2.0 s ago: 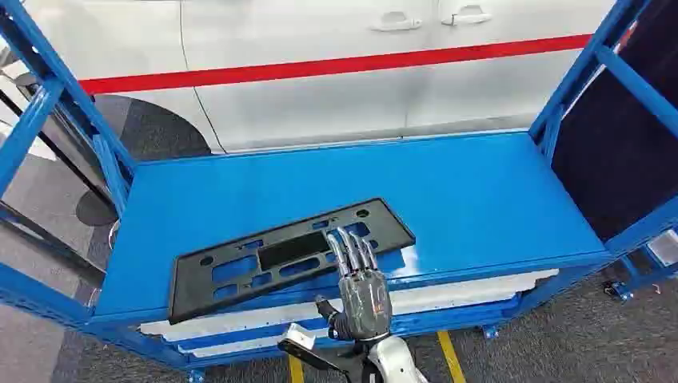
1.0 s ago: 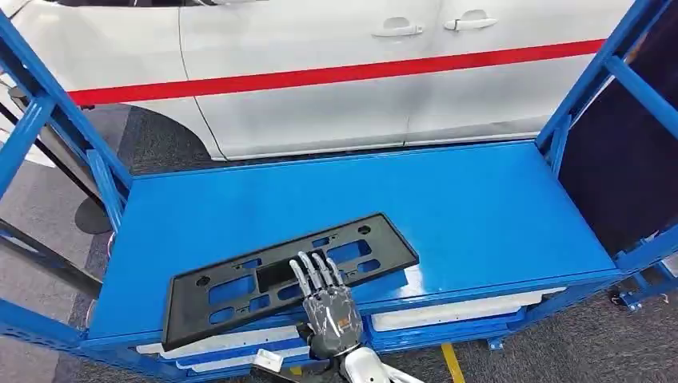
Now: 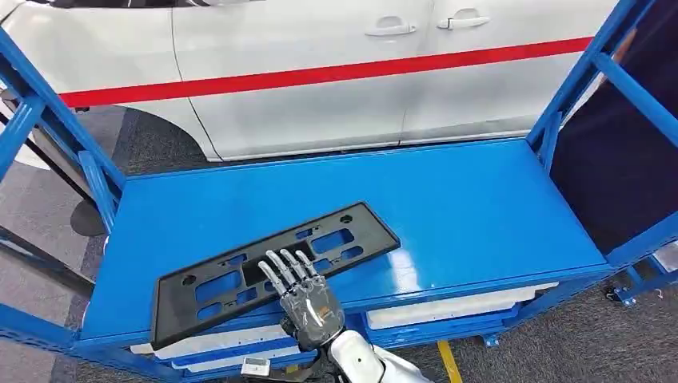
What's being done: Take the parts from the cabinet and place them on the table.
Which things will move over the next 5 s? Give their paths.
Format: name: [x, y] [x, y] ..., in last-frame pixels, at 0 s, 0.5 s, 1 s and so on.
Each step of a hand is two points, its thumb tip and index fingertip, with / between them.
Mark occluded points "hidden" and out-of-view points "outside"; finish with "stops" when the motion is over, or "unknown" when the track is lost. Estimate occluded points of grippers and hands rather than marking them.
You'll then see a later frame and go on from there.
black plastic license plate holder: [274, 273] [248, 274] [264, 275] [255, 276] [270, 269] [261, 270] [273, 269] [262, 272] stops
right five-fingered robot hand: [285, 323]/[261, 262] [261, 293]/[252, 230] [276, 284]/[266, 224] [283, 285]/[276, 225] [282, 281]/[285, 217] [279, 273]/[295, 206] [279, 273]/[298, 203] [287, 292]/[320, 218] [303, 314]/[329, 242] [312, 322]/[330, 253] [313, 320]/[328, 253]

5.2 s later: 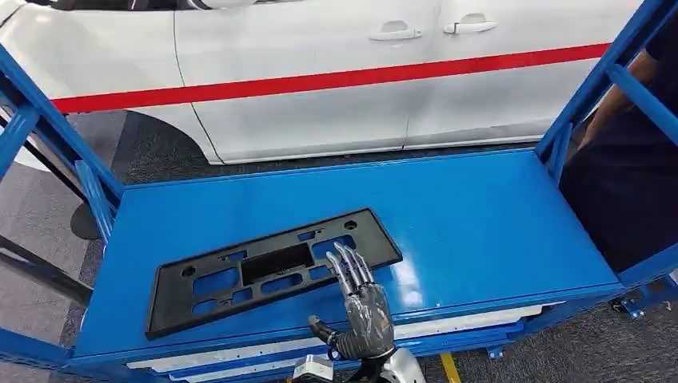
black plastic license plate holder: [273, 271] [253, 273] [270, 269] [259, 267] [251, 267] [244, 199] [280, 149] [375, 198] [470, 248] [533, 281] [538, 288]
right five-fingered robot hand: [312, 318]/[327, 253] [306, 299]/[310, 236] [308, 288]/[303, 225] [302, 277]/[296, 235] [300, 270]/[295, 243] [292, 264]/[297, 231] [305, 264]/[315, 227] [347, 276]/[348, 254] [390, 287]/[381, 280] [419, 296]/[405, 298] [422, 299]/[410, 302]

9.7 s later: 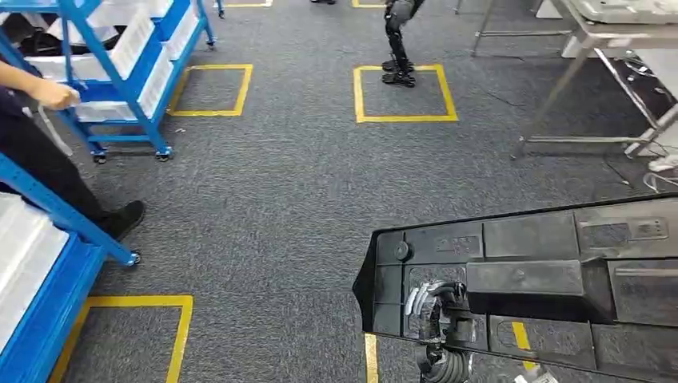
black plastic license plate holder: [535, 289] [530, 290] [529, 290] [527, 290] [525, 289] [523, 288] [522, 287] [517, 284] [512, 280] [372, 284] [292, 298]
right five-fingered robot hand: [426, 304]/[407, 309] [421, 305]/[403, 311] [421, 306]/[403, 311] [419, 307]/[402, 312] [418, 307]/[401, 313] [417, 307]/[400, 313] [415, 308]/[400, 314] [413, 307]/[402, 304] [410, 306]/[405, 292] [419, 319]/[418, 281] [403, 324]/[405, 279]

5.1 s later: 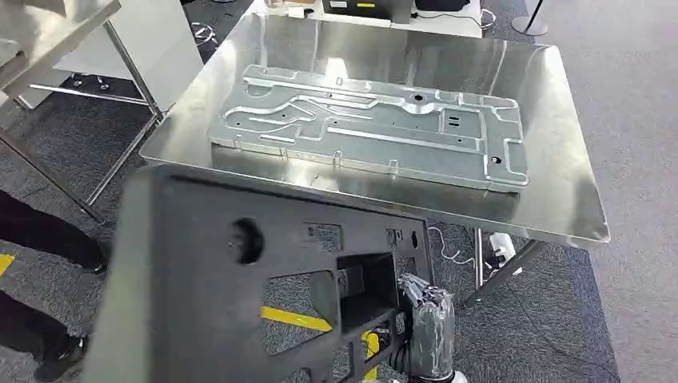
black plastic license plate holder: [281, 302] [290, 290] [346, 263] [383, 233] [411, 202] [439, 171] [383, 183] [396, 184] [388, 175] [380, 155] [374, 131]
right five-fingered robot hand: [398, 325]/[400, 279] [395, 320]/[393, 275] [426, 311]/[427, 266] [445, 280]/[446, 237] [457, 243]/[460, 203] [470, 206]/[474, 168] [415, 206]/[416, 166] [403, 217]/[404, 160] [361, 222]/[371, 154] [314, 240]/[328, 162] [303, 269]/[324, 191]

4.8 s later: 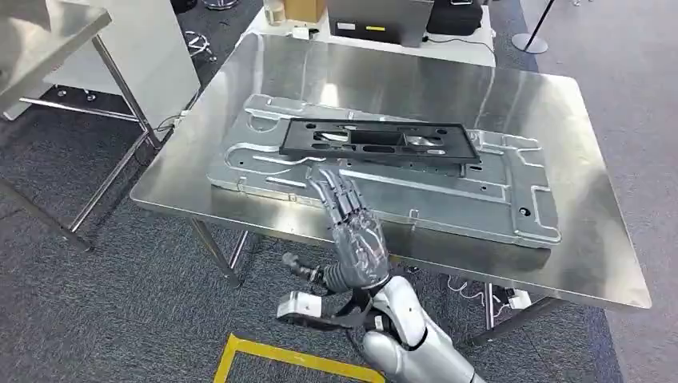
black plastic license plate holder: [378, 140] [368, 118] [359, 97] [361, 80] [410, 79] [460, 80] [519, 97] [576, 115] [622, 135] [667, 156] hidden
right five-fingered robot hand: [287, 258]/[310, 177] [326, 285]/[344, 214] [364, 313]/[377, 251] [395, 334]/[404, 280] outside outside outside outside outside outside outside

